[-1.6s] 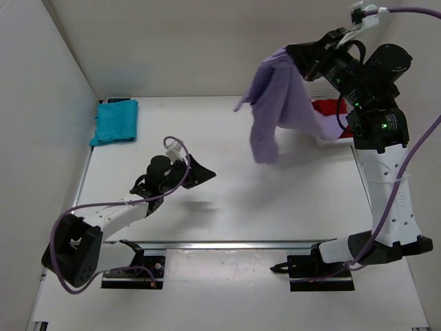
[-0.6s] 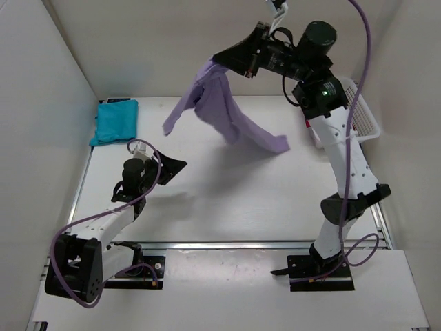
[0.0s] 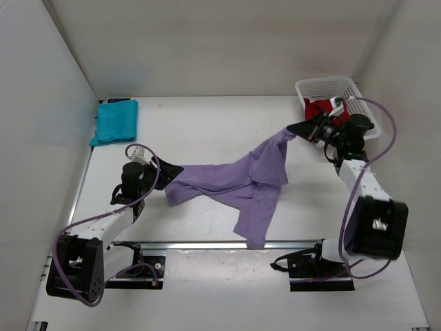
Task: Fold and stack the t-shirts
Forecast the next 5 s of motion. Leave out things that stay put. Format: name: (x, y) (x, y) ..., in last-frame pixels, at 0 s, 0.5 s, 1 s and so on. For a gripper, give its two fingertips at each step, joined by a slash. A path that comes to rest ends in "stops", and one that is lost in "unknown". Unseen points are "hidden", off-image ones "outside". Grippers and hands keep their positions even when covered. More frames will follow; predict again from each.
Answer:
purple t-shirt: (241, 183) (240, 185) (240, 186) (234, 184) (198, 179) (217, 178) (220, 154) stops
robot's left gripper: (175, 175)/(182, 168) (163, 183)/(178, 174) (171, 189)/(178, 185) (178, 162)/(178, 162) (163, 123)/(163, 123) (170, 124)/(171, 124) (154, 150)/(161, 145) (156, 184)/(163, 177) (160, 182)/(162, 179) (161, 177)/(161, 177) (163, 176)/(163, 176)
robot's right gripper: (287, 126)/(287, 126) (281, 130)/(281, 130) (274, 150)/(274, 150) (276, 153)/(276, 153) (283, 160)/(283, 160) (278, 121)/(278, 121) (284, 127)/(284, 127) (259, 200)/(264, 200) (254, 207)/(261, 205) (268, 191)/(268, 191) (255, 200)/(260, 199)

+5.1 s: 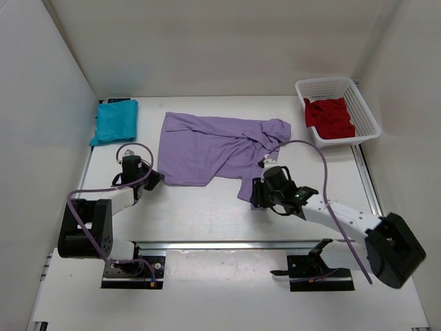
purple t-shirt: (220, 152) (220, 152) (220, 152) (220, 152) (220, 152) (229, 147) (229, 163) (228, 167) (228, 99) (232, 90) (222, 140)
robot's left gripper: (163, 176)/(163, 176) (162, 176)/(162, 176) (160, 177)/(161, 176) (153, 184)/(160, 177) (160, 186)/(162, 183) (157, 131)/(157, 131) (123, 60)/(123, 60) (144, 102)/(144, 102) (141, 48)/(141, 48) (133, 84)/(133, 84) (144, 177)/(144, 177)
robot's right gripper: (251, 200)/(256, 199) (248, 208)/(252, 207) (256, 203)/(256, 203) (289, 186)/(289, 186) (275, 196)/(275, 196) (289, 163)/(289, 163) (306, 70)/(306, 70) (300, 83)/(300, 83) (322, 23)/(322, 23) (310, 88)/(310, 88) (284, 196)/(284, 196)

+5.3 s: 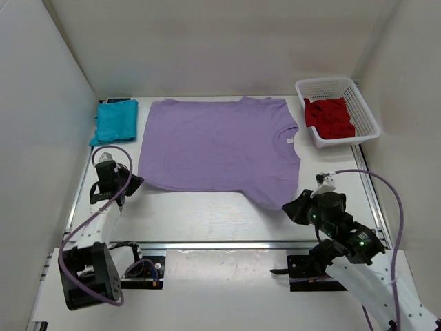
purple t-shirt: (222, 148) (222, 156) (222, 151) (222, 146) (222, 146) (222, 146) (222, 146) (221, 146) (220, 151) (219, 157) (218, 163)
robot's left gripper: (142, 179)/(142, 179) (144, 176)/(144, 176) (143, 161)/(143, 161) (143, 155)/(143, 155) (142, 154)/(145, 150) (141, 175)/(145, 169) (146, 175)/(148, 172) (148, 170)/(148, 170) (138, 187)/(138, 187) (132, 194)/(148, 180) (191, 181)/(195, 181)
robot's right gripper: (283, 207)/(283, 207) (290, 196)/(290, 196) (292, 166)/(292, 166) (294, 141)/(294, 141) (290, 133)/(291, 134) (289, 159)/(289, 159) (298, 189)/(303, 192) (298, 183)/(298, 183) (296, 201)/(296, 201) (300, 193)/(302, 194) (264, 189)/(268, 190)

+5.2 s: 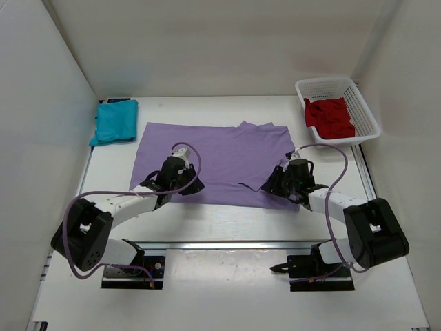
purple t-shirt: (217, 165) (217, 165) (217, 165) (217, 165) (217, 165) (217, 165) (217, 168) (216, 172) stops
robot's left gripper: (200, 186)/(204, 186) (211, 195)/(215, 195) (210, 197)/(214, 197) (212, 197)/(215, 197) (213, 199)/(216, 199) (212, 201)/(216, 201) (219, 193)/(222, 193) (211, 206)/(215, 206) (213, 203)/(216, 203) stops
robot's right gripper: (262, 187)/(265, 188) (259, 186)/(260, 186) (252, 165)/(252, 165) (257, 167)/(257, 167) (260, 185)/(260, 185) (247, 162)/(247, 162) (248, 186)/(248, 186) (253, 203)/(254, 203) (274, 125)/(279, 126) (272, 137)/(277, 137) (267, 145)/(267, 145)

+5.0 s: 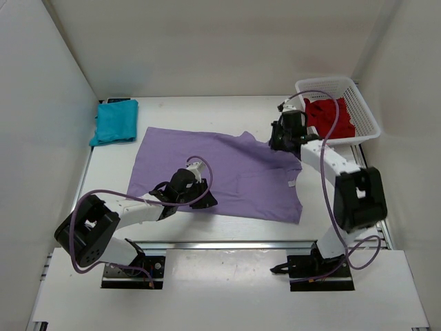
purple t-shirt: (216, 175) (208, 181) (208, 181) (208, 181) (208, 181) (211, 178) (217, 174) stops
robot's left gripper: (214, 202)/(217, 202) (213, 200)/(216, 200) (212, 199)/(215, 199) (211, 194)/(215, 194) (211, 193)/(215, 192) (196, 165)/(199, 164) (165, 131)/(170, 128) (148, 131)/(156, 125) (145, 124)/(152, 119) (146, 129)/(154, 125) (150, 127)/(150, 127)
robot's right gripper: (269, 144)/(269, 144) (263, 183)/(267, 183) (267, 173)/(272, 174) (268, 182)/(272, 184) (268, 181)/(269, 181) (271, 154)/(271, 154) (281, 120)/(281, 120) (283, 121)/(283, 121) (283, 110)/(283, 110) (280, 114)/(280, 114) (281, 108)/(281, 108)

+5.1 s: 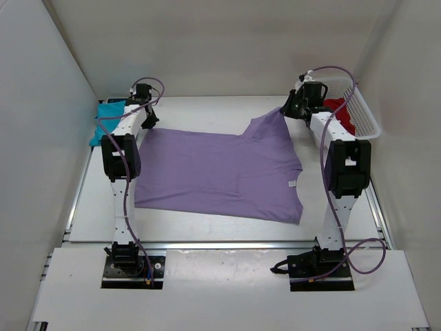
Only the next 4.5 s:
purple t-shirt: (218, 172) (216, 175) (215, 183) (215, 186) stops
robot's left gripper: (150, 127)/(150, 127) (144, 130)/(144, 130) (136, 150)/(136, 150) (139, 145)/(139, 145) (142, 176)/(143, 175) (137, 156)/(139, 154) (139, 176)/(143, 170) (138, 180)/(144, 171) (139, 182)/(145, 172) (143, 174)/(143, 174)
robot's right gripper: (281, 110)/(281, 110) (278, 141)/(278, 141) (285, 168)/(285, 168) (289, 183)/(289, 183) (287, 205)/(287, 205) (279, 188)/(279, 188) (287, 199)/(291, 201) (279, 189)/(286, 191) (262, 171)/(270, 172) (256, 173)/(259, 174)

